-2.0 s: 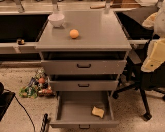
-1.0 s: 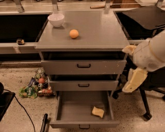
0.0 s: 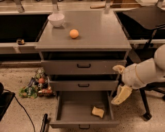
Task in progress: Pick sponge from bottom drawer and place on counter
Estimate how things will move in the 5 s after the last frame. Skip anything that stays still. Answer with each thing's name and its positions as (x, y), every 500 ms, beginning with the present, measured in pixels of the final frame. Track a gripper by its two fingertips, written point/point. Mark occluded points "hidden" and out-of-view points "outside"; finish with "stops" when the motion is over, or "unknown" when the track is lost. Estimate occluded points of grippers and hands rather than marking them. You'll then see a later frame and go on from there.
robot gripper with yellow fingers: (113, 68)/(112, 103) (109, 81)/(107, 112) (105, 90)/(102, 118) (105, 90)/(102, 118) (108, 92)/(104, 117) (107, 93)/(104, 116) (106, 95)/(103, 116) (105, 95)/(102, 116) (104, 98)/(100, 117) (102, 99)/(97, 117) (101, 100)/(96, 118)

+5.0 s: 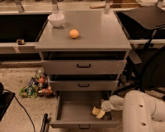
yellow sponge: (98, 112) (98, 112) (98, 112) (98, 110) (98, 108) (100, 106) (104, 104) (103, 102) (104, 100) (105, 98) (106, 95)
robot gripper with yellow fingers: (101, 100)/(96, 118) (100, 101)/(96, 117) (100, 103)/(96, 117) (99, 104)/(96, 114) (99, 104)/(97, 112) (100, 102)/(98, 111) (103, 100)/(102, 109) (102, 97)/(101, 107) (102, 95)/(102, 106) (101, 93)/(104, 104) (102, 89)/(105, 102)

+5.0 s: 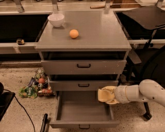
yellow sponge: (106, 95) (107, 94) (108, 81) (108, 68) (106, 61) (101, 40) (98, 22) (98, 17) (100, 14) (98, 17) (99, 23)
robot gripper with yellow fingers: (102, 89)/(105, 102) (102, 87)/(106, 100) (103, 73)/(109, 87) (102, 60)/(110, 74) (100, 53)/(109, 67) (94, 32)/(102, 47) (92, 15)/(98, 30) (93, 9)/(98, 25) (95, 6)/(99, 22) (95, 10)/(97, 25) (98, 16)/(98, 31)

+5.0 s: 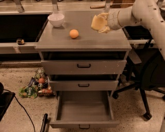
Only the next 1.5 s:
yellow sponge: (99, 23) (101, 27) (102, 31) (103, 34)
robot gripper with yellow fingers: (98, 16)/(98, 31) (101, 20)/(100, 35) (103, 24)/(101, 39) (103, 26)/(101, 41)

